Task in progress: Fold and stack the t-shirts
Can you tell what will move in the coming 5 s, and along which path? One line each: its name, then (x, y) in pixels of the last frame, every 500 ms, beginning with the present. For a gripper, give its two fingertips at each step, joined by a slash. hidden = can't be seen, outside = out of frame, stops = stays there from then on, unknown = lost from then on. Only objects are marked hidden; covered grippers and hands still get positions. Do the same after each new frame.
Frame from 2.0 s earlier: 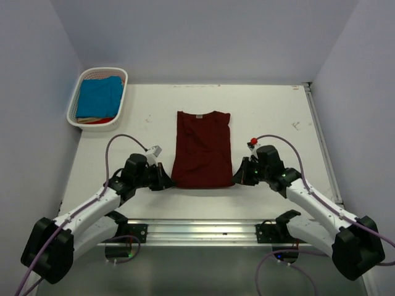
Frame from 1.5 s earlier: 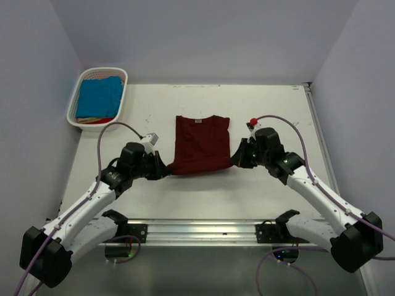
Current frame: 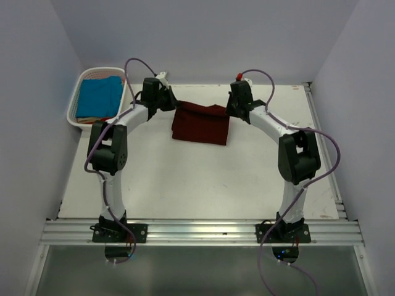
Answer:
dark red t-shirt: (201, 123) (201, 116) (201, 111) (202, 114) (206, 140) (207, 147) (207, 147) (207, 147) (207, 147) (207, 147) (220, 135)
robot's left gripper: (180, 104)/(180, 104) (167, 88)/(181, 86) (184, 87)/(186, 87) (189, 113)/(190, 112) (181, 142)/(181, 142) (181, 149)/(182, 149) (171, 136)/(185, 137) (174, 144)/(186, 145) (177, 145)/(188, 146) (183, 144)/(193, 145) (188, 147)/(197, 148)
robot's right gripper: (229, 110)/(229, 110) (218, 99)/(235, 104) (210, 96)/(210, 96) (209, 113)/(209, 113) (214, 143)/(214, 143) (215, 145)/(215, 145) (218, 138)/(238, 141) (229, 166)/(247, 172) (224, 153)/(238, 164) (223, 154)/(226, 156) (233, 143)/(234, 143)

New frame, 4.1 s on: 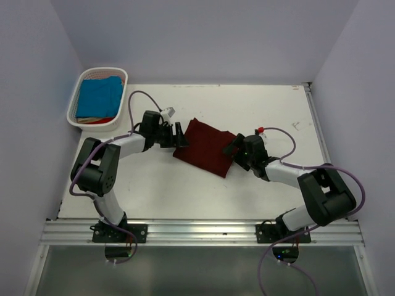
dark red t-shirt: (207, 147) (207, 147) (223, 131) (238, 120) (258, 112) (274, 106) (282, 101) (290, 95) stops
robot's left gripper: (178, 144)/(189, 145) (185, 144)/(195, 145) (187, 146)/(197, 147) (182, 145)/(192, 146) (179, 149)/(189, 151) (177, 153)/(187, 154) (178, 148)/(188, 149) (180, 146)/(189, 147) stops
robot's right gripper: (223, 150)/(236, 161) (224, 154)/(225, 155) (240, 138)/(240, 138) (257, 126)/(257, 127) (281, 122)/(281, 122) (289, 120)/(289, 120) (301, 116)/(301, 116) (302, 104)/(302, 104) (295, 103)/(295, 104) (290, 99)/(293, 111) (279, 93)/(286, 104)

